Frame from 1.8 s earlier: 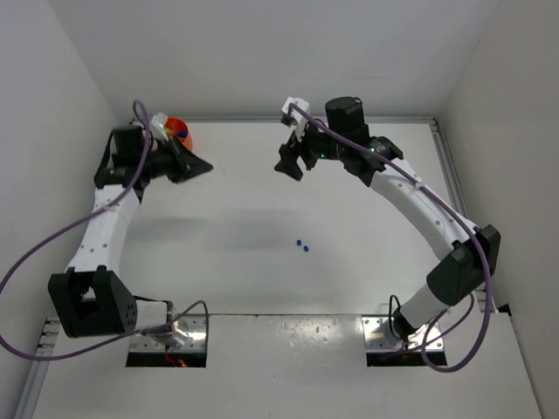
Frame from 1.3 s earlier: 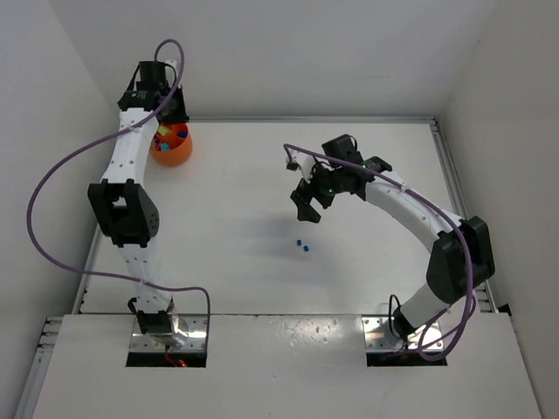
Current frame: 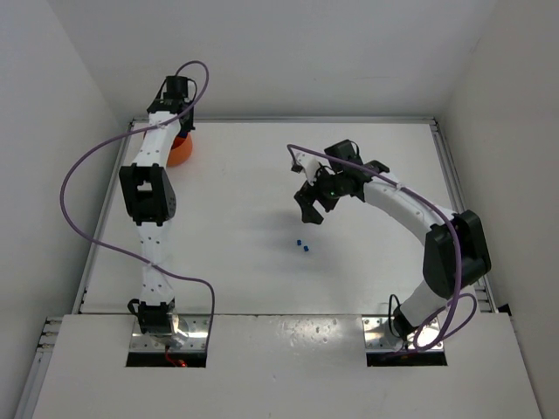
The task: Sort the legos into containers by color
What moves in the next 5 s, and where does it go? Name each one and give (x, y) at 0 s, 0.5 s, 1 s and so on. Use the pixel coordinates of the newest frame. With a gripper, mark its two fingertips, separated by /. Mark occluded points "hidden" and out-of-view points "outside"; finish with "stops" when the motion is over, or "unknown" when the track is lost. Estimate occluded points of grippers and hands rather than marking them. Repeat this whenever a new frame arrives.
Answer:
robot's left gripper: (181, 129)/(183, 129) (171, 121)/(183, 122) (167, 119)/(180, 120) (165, 120)/(176, 120) (175, 120)/(177, 120) (175, 120)/(193, 119) (178, 131)/(196, 130) (179, 146)/(198, 143) (180, 146)/(198, 143) (184, 152)/(202, 148) (236, 213)/(241, 205)
robot's right gripper: (304, 219)/(317, 198) (305, 219)/(319, 198) (306, 218)/(320, 197) (306, 218)/(320, 197) (306, 218)/(320, 197) (312, 221)/(318, 210) (309, 251)/(314, 243) (306, 255)/(312, 247) (302, 253)/(307, 247) (303, 251)/(305, 249) (273, 217)/(273, 215)

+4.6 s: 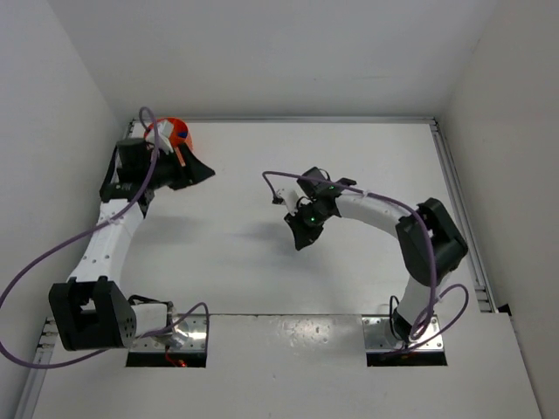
robot's left gripper: (200, 174)/(214, 170) (242, 212)/(245, 204) (252, 211)/(255, 202) (253, 211)/(255, 201) (254, 210)/(255, 201) (251, 208)/(253, 197) (250, 210)/(252, 198) (251, 208)/(252, 203) (250, 203)/(250, 203) (239, 186)/(239, 186) (202, 107)/(202, 107)
robot's right gripper: (297, 248)/(298, 246) (267, 216)/(268, 214) (256, 206)/(257, 204) (254, 204)/(255, 202) (254, 205)/(255, 203) (249, 216)/(249, 214) (251, 212)/(251, 210) (252, 208)/(252, 206) (246, 209)/(249, 202) (259, 205)/(265, 188) (276, 217)/(286, 192)

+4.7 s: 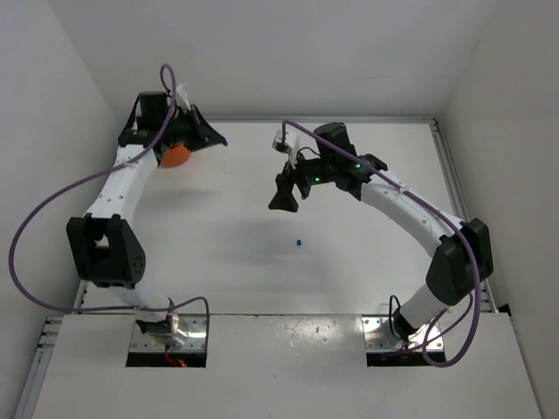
robot's left gripper: (224, 139)/(224, 139) (193, 109)/(193, 109) (174, 113)/(174, 113) (169, 123)/(169, 123) (172, 118)/(172, 118) (181, 116)/(181, 116) (178, 117)/(181, 116) (176, 119)/(182, 118) (183, 134)/(195, 133) (163, 127)/(187, 123) (164, 139)/(188, 134)
robot's right gripper: (269, 205)/(277, 183) (279, 218)/(289, 195) (288, 227)/(301, 205) (289, 227)/(302, 205) (289, 228)/(302, 207) (289, 229)/(302, 207) (290, 230)/(303, 208) (291, 232)/(304, 210) (302, 234)/(312, 220) (301, 238)/(309, 232) (297, 239)/(305, 235)

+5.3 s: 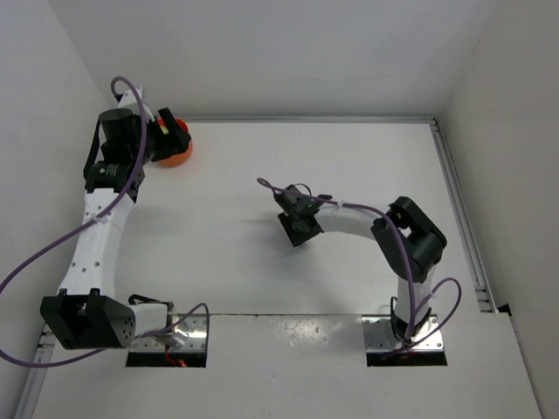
robot's left gripper: (165, 141)/(188, 135) (165, 143)/(189, 137) (166, 146)/(189, 140) (216, 206)/(227, 199) (237, 206)/(240, 191) (236, 199)/(240, 194) (239, 205)/(249, 206) (243, 207)/(253, 209) stops
robot's right gripper: (296, 242)/(305, 237) (297, 241)/(303, 238) (299, 241)/(300, 240) (277, 209)/(277, 208) (253, 205)/(253, 204) (254, 179)/(255, 179) (255, 201)/(256, 201) (256, 212)/(256, 213) (255, 209)/(255, 210) (252, 210)/(253, 211) (253, 214)/(253, 215)

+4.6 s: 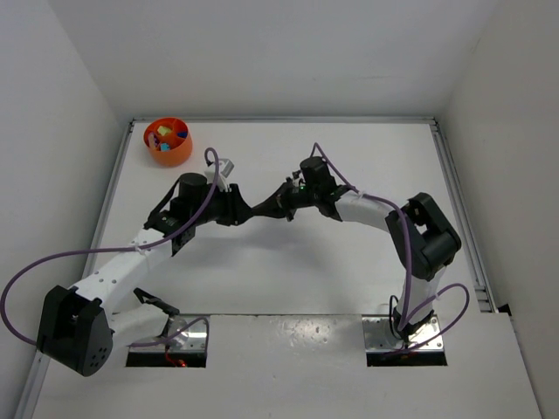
robot's left gripper: (246, 210)/(255, 212) (247, 209)/(255, 211) (248, 212)/(256, 213) (250, 212)/(253, 213) (236, 198)/(237, 198) (211, 133)/(212, 133) (181, 121)/(183, 121) (173, 130)/(175, 130) (174, 125)/(176, 125) (170, 124)/(181, 122) (170, 123)/(195, 120)
robot's right gripper: (253, 211)/(253, 212) (253, 213)/(253, 214) (252, 212)/(252, 213) (250, 211)/(251, 215) (262, 196)/(269, 210) (289, 165)/(298, 174) (296, 163)/(305, 171) (298, 162)/(307, 171) (296, 166)/(305, 175) (296, 165)/(305, 174) (299, 171)/(309, 177)

